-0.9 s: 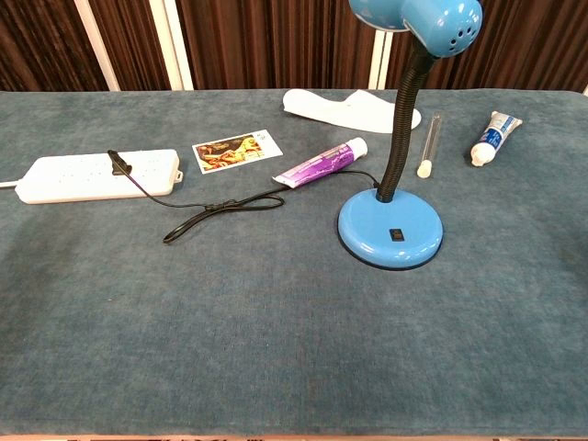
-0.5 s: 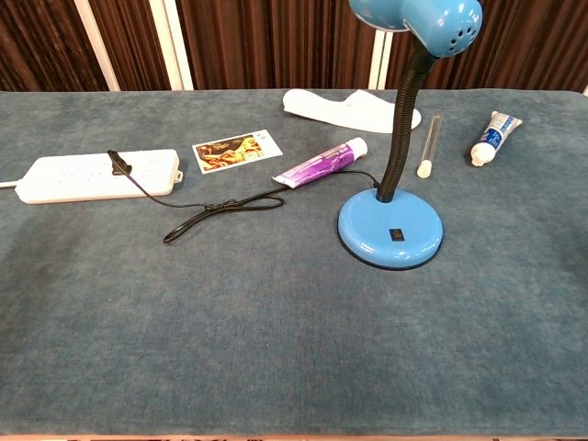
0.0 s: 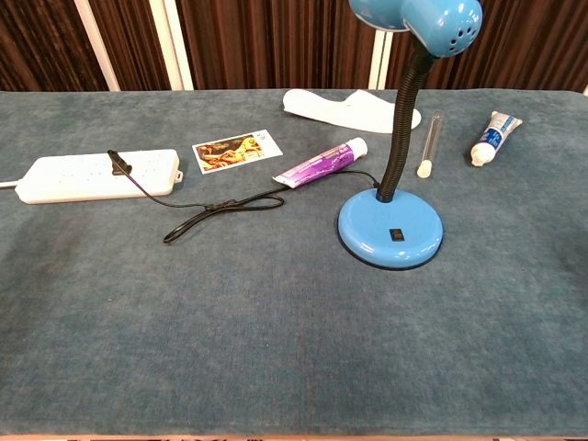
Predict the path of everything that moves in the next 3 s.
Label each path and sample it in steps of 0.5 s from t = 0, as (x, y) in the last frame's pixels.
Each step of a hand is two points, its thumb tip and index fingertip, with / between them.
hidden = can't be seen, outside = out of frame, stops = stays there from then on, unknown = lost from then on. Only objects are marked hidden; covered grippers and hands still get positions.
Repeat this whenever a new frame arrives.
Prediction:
five-fingered robot hand: outside outside (481, 293)/(429, 212) (456, 296)/(409, 220) (435, 302)/(391, 231) (442, 307)/(395, 235) (448, 303)/(403, 233)

